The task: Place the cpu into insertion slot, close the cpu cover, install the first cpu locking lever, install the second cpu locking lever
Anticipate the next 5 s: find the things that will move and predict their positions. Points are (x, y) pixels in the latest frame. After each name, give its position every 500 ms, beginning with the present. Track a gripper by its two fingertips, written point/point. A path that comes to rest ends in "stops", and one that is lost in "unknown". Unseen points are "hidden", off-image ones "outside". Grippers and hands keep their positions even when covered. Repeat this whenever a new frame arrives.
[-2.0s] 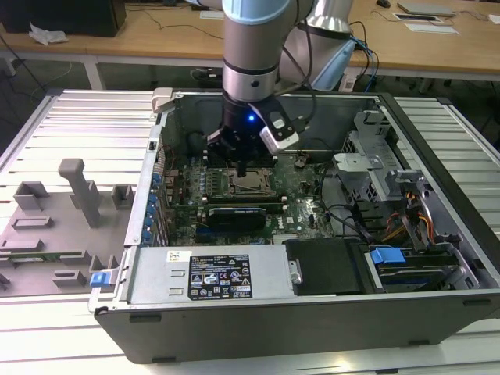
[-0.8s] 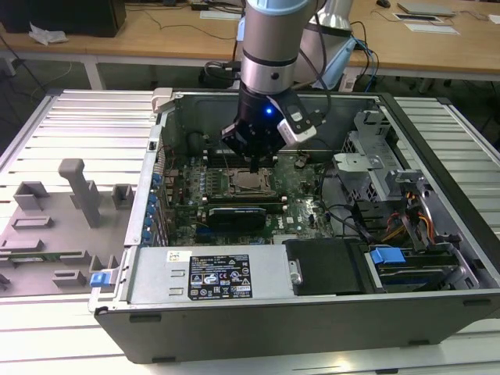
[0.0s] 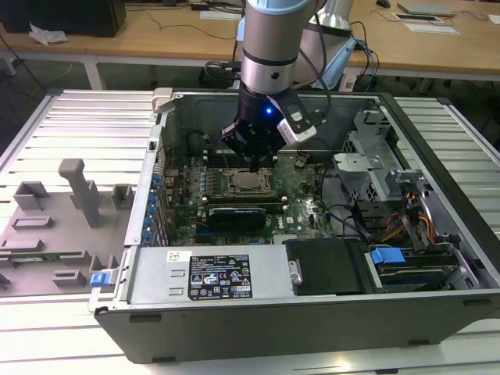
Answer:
gripper: (254, 169)/(254, 169) (254, 169)/(254, 169) (254, 169)/(254, 169) (253, 169)/(252, 169) (246, 169)/(245, 169) (232, 169)/(232, 169) (223, 169)/(223, 169) (220, 168)/(220, 168) (220, 164)/(219, 164) (217, 161)/(217, 161) (216, 156)/(216, 156)

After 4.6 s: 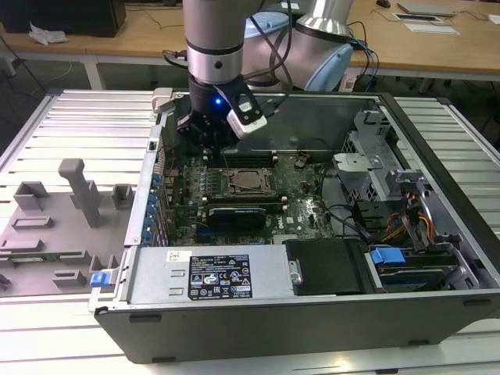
metal cpu locking lever: (225, 158) (225, 158) (225, 158) (225, 158) (225, 158) (227, 158) (233, 159) (238, 160) stops
gripper: (217, 160)/(217, 160) (216, 155)/(216, 155) (215, 149)/(215, 149) (215, 145)/(214, 146) (215, 146)/(215, 147) (224, 147)/(224, 147) (241, 147)/(241, 147) (246, 148)/(246, 148) (251, 148)/(251, 148) stops

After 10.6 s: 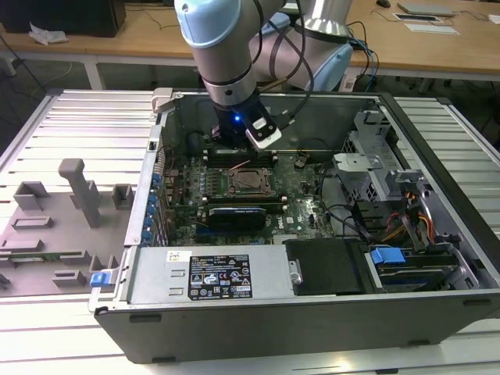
gripper: (254, 156)/(253, 156) (253, 157)/(253, 157) (253, 160)/(253, 160) (253, 162)/(253, 162) (255, 163)/(255, 163) (256, 164)/(256, 164) stops

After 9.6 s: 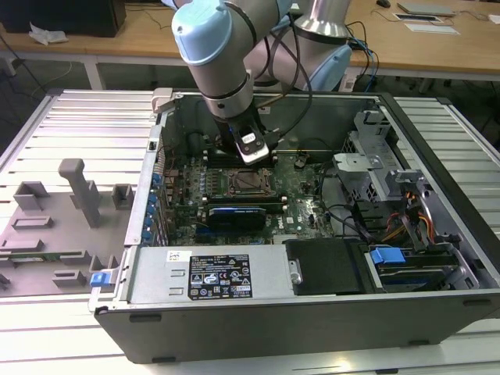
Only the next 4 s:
gripper: (257, 166)/(256, 166) (257, 164)/(256, 164) (257, 159)/(257, 159) (258, 155)/(257, 155) (256, 156)/(256, 156) (250, 158)/(249, 158) (248, 159)/(248, 159) (249, 167)/(248, 167) (249, 172)/(249, 172)

